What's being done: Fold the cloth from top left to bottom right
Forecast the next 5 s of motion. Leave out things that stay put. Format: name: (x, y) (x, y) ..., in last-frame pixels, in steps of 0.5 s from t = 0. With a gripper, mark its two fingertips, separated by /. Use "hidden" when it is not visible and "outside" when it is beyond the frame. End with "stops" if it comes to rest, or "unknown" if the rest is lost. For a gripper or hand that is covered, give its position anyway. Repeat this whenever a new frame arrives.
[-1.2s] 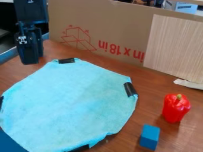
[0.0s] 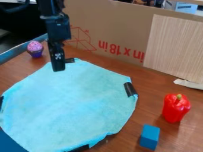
light blue cloth with black tape: (66, 104) (66, 104) (66, 104) (66, 104) (66, 104) (66, 104) (66, 103) (67, 100) (69, 100) (69, 106) (71, 110)
black robot gripper: (59, 70)/(57, 62) (58, 58)/(56, 52) (58, 57)/(55, 50) (60, 59)/(56, 50) (63, 62)/(57, 54) (64, 63)/(61, 59) (64, 60)/(62, 57) (64, 53)/(63, 51) (75, 56)/(73, 53) (82, 76)/(81, 74) (85, 98)/(83, 96)

